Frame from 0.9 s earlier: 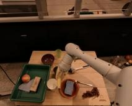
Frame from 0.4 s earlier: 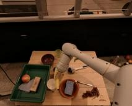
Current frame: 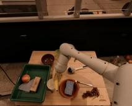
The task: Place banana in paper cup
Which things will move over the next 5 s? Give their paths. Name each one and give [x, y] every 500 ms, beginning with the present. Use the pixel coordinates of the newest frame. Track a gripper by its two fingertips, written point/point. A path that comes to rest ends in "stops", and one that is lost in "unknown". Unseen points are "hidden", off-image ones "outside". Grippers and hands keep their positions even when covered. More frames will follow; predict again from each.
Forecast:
yellow banana: [56, 83] [54, 83] [53, 82] [53, 84] [53, 85] stops
robot's right gripper: [56, 83]/[55, 82] [54, 83]/[53, 83] [56, 83]/[48, 83] [59, 83]/[44, 82] stops

